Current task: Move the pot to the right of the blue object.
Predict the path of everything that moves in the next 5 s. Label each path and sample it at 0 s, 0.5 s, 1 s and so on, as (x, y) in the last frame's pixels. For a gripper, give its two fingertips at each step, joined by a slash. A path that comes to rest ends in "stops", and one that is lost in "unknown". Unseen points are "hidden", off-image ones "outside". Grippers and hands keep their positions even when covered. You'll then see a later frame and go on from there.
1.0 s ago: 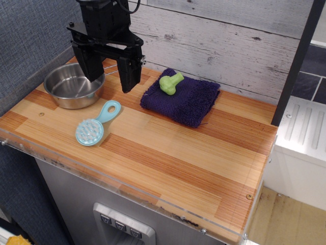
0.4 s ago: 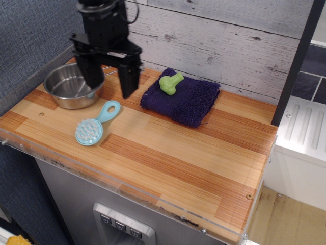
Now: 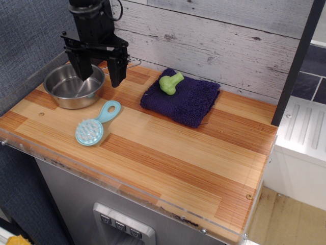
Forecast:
steel pot with wire handle: (76, 85) (76, 85) (76, 85) (80, 77) (83, 63) (103, 76) (131, 110) (158, 143) (165, 156) (171, 161) (172, 161)
black robot gripper: (85, 80)/(116, 86) (90, 90)/(120, 99) (94, 93)/(118, 104) (97, 84)/(108, 91) (102, 70)/(110, 75) (126, 89)/(134, 93) (153, 126)/(161, 131) (180, 163)/(188, 168) (184, 171)/(195, 178) (156, 133)/(187, 146) (114, 91)/(156, 100)

